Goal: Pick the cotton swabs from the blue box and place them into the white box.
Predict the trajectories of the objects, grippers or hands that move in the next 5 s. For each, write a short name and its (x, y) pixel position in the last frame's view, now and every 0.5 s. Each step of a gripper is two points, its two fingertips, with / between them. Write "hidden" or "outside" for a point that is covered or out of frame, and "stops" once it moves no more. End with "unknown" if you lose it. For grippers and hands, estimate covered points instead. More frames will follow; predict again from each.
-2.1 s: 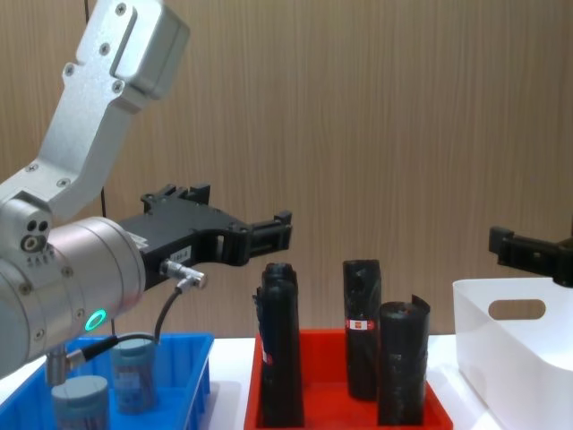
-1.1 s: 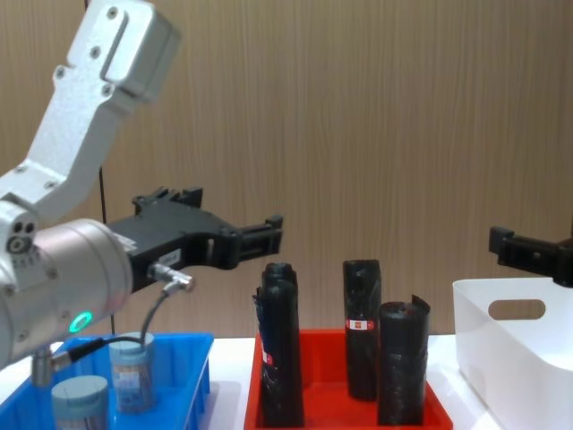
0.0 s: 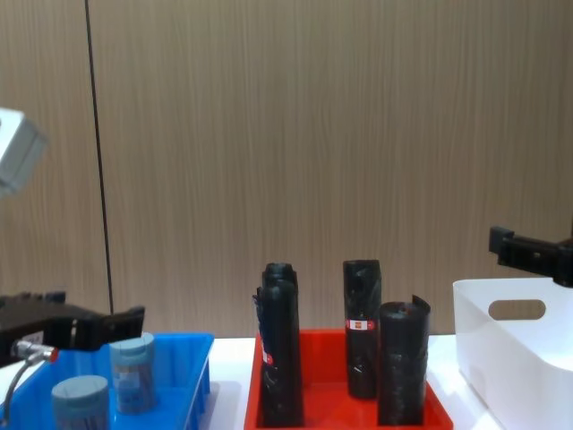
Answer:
cotton swab jar with blue lid: (81, 418) (81, 418) (81, 418) (81, 418) (84, 409) (92, 387) (99, 365) (130, 314) (174, 290) (219, 273) (240, 271)
left gripper: (140, 314)/(61, 298) (121, 348)/(43, 340) (122, 368)/(47, 365) (124, 384)/(53, 381) (127, 385)/(63, 379) (130, 365)/(76, 358) (133, 345)/(89, 337) (162, 298)/(119, 287) (204, 276)/(160, 259) (247, 262)/(203, 238) (264, 257)/(222, 234)

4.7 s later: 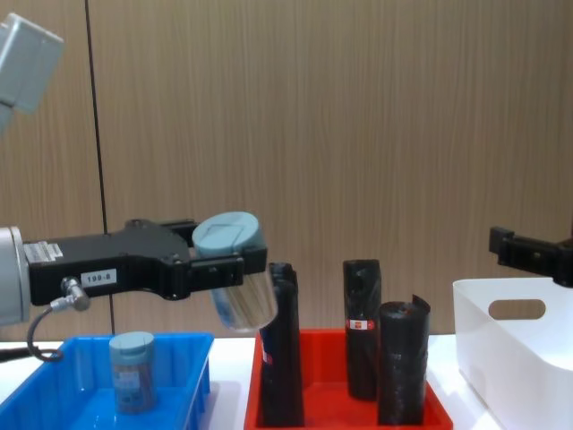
cotton swab jar with blue lid: (235, 271) (243, 271) (251, 272) (260, 281) (269, 290) (272, 293) stops
left gripper: (262, 260)/(218, 234) (265, 256)/(225, 234) (269, 254)/(233, 236) (278, 263)/(241, 241) (287, 272)/(249, 246) (290, 275)/(253, 248) stops
right gripper: (494, 238)/(571, 221) (494, 238)/(571, 221) (493, 239)/(571, 221) (488, 240)/(568, 222) (484, 241)/(564, 223) (450, 256)/(525, 233) (397, 281)/(463, 249) (345, 305)/(400, 265) (305, 323)/(357, 281) (274, 339)/(329, 290) (252, 345)/(314, 293)

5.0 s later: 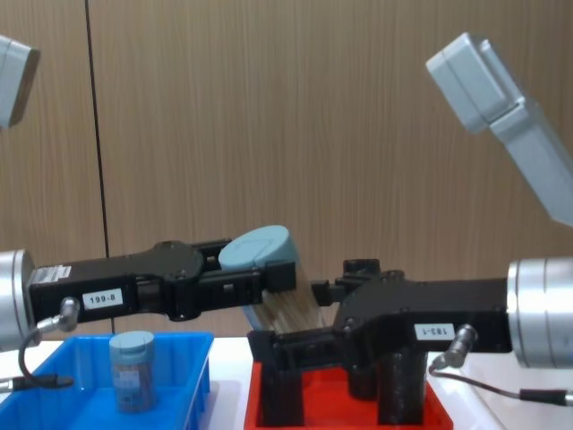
cotton swab jar with blue lid: (273, 293) (273, 293) (275, 293) (279, 292) (302, 284) (390, 249) (481, 228) (550, 233) (571, 259) hidden hidden
left gripper: (291, 275)/(253, 248) (291, 275)/(253, 248) (292, 277)/(255, 248) (293, 281)/(258, 248) (294, 283)/(261, 248) (294, 283)/(261, 248) (294, 283)/(261, 248) (294, 283)/(261, 248) (294, 283)/(261, 248) (298, 282)/(261, 248) (308, 281)/(263, 248)
right gripper: (252, 345)/(314, 293) (251, 348)/(313, 297) (252, 349)/(310, 302) (256, 347)/(306, 305) (276, 340)/(321, 302) (354, 297)/(397, 270) (450, 269)/(491, 250) (524, 268)/(557, 254) (550, 299)/(571, 284) (545, 305)/(571, 289) (526, 295)/(571, 278)

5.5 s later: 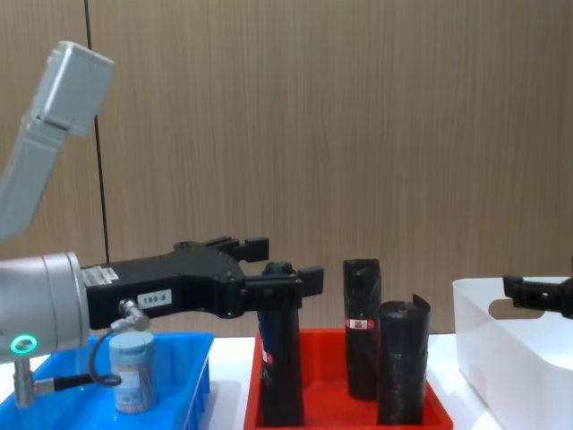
left gripper: (319, 279)/(264, 248) (319, 270)/(256, 239) (313, 256)/(242, 226) (301, 237)/(225, 210) (289, 221)/(207, 194) stops
right gripper: (508, 286)/(571, 266) (497, 255)/(571, 237) (494, 241)/(571, 224) (494, 238)/(571, 221) (494, 239)/(571, 222) (492, 241)/(571, 225) (471, 266)/(547, 249) (435, 302)/(506, 283) (396, 332)/(463, 307) (380, 344)/(439, 321) (377, 336)/(421, 318)

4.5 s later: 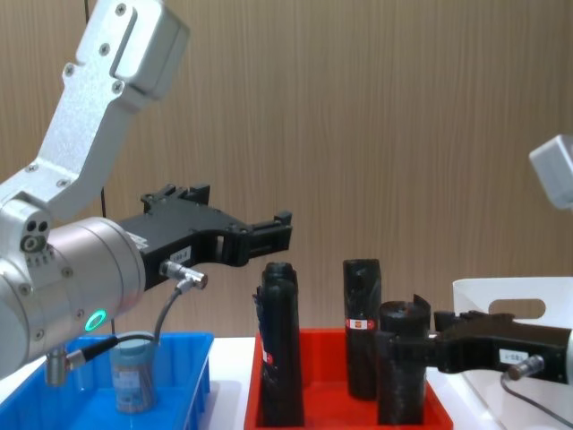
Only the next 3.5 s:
black trash bag roll: (403, 365) (402, 362) (404, 341) (434, 276) (497, 208) (529, 206) (527, 254) (525, 317)
right gripper: (380, 344)/(439, 321) (377, 336)/(421, 318) (382, 303)/(417, 290) (418, 224)/(454, 214) (481, 159)/(518, 151) (511, 161)/(548, 153) (504, 195)/(546, 187) (494, 217)/(551, 205)

